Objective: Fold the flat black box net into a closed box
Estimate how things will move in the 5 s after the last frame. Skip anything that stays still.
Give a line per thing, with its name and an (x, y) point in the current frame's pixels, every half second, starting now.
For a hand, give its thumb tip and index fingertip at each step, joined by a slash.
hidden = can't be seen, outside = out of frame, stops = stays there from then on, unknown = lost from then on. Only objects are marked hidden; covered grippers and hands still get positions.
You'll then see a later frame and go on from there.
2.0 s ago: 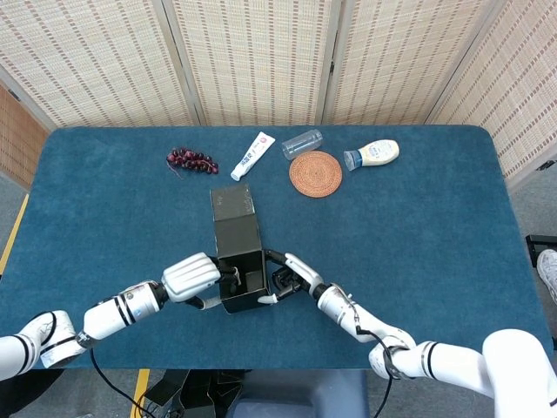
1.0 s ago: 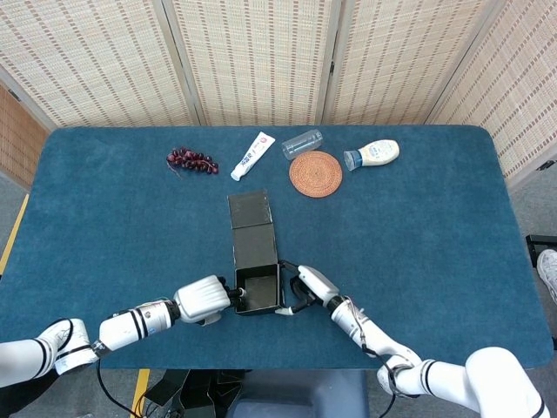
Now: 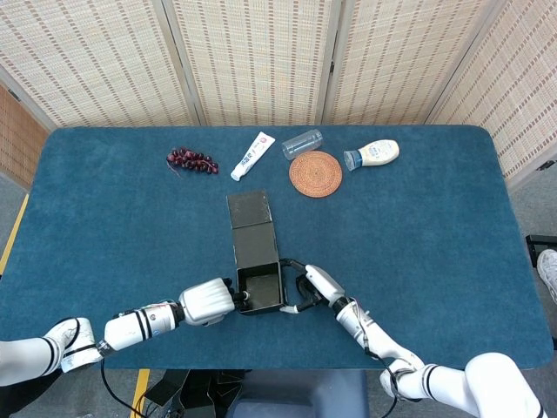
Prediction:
black cardboard box: (255, 255) (264, 259) (260, 260) (259, 262) (260, 262) (271, 268) (266, 268) (257, 267) (261, 266) stops
left robot hand: (222, 319)/(248, 296) (198, 302)/(233, 269) (190, 304)/(218, 248) (212, 312)/(227, 252) (228, 315)/(243, 256) (239, 319)/(255, 262) (234, 324)/(249, 267) (230, 324)/(241, 267) (237, 325)/(244, 268) (242, 323)/(247, 270) (242, 322)/(245, 271)
right robot hand: (280, 309)/(280, 260) (280, 285)/(288, 259) (279, 285)/(287, 254) (288, 286)/(291, 239) (287, 280)/(295, 229) (290, 279)/(307, 233) (281, 285)/(296, 239) (266, 280)/(280, 232) (271, 278)/(285, 230) (274, 277)/(288, 230) (277, 277)/(287, 228)

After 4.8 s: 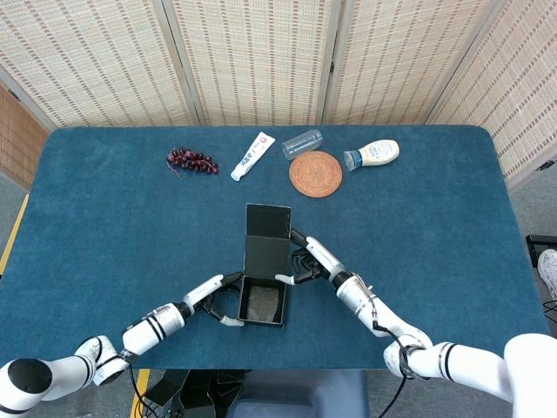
black cardboard box: (265, 266) (258, 260) (242, 245) (236, 241) (239, 250) (233, 286) (235, 289) (239, 293) (242, 293) (241, 294) (241, 288)
left robot hand: (244, 324)/(247, 273) (238, 319)/(241, 268) (225, 306)/(224, 255) (220, 304)/(218, 252) (225, 310)/(223, 259) (224, 309)/(228, 259) (216, 306)/(230, 256) (218, 304)/(233, 255) (221, 303)/(235, 254) (220, 304)/(235, 255) (222, 305)/(230, 257)
right robot hand: (275, 276)/(290, 229) (280, 279)/(281, 226) (287, 283)/(287, 229) (280, 275)/(277, 222) (260, 265)/(255, 212) (266, 294)/(249, 231) (260, 304)/(241, 241) (247, 304)/(230, 243) (245, 304)/(224, 250) (242, 304)/(224, 257) (247, 305)/(221, 264)

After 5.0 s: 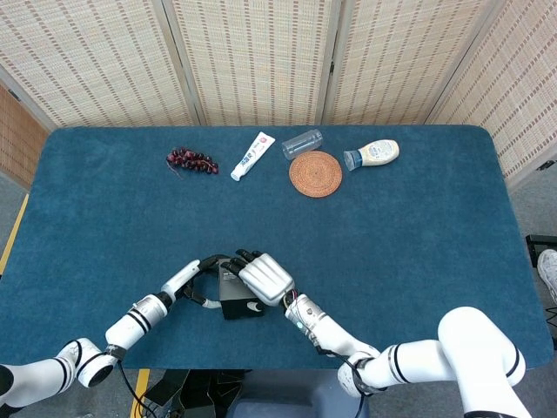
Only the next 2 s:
black cardboard box: (241, 288) (239, 282) (238, 278) (239, 277) (247, 277)
left robot hand: (222, 305)/(230, 257) (218, 305)/(225, 251) (209, 303)/(215, 245) (170, 286)/(166, 222) (135, 280)/(123, 214)
right robot hand: (247, 305)/(221, 264) (253, 297)/(230, 263) (258, 292)/(237, 262) (259, 291)/(238, 262) (272, 275)/(255, 246)

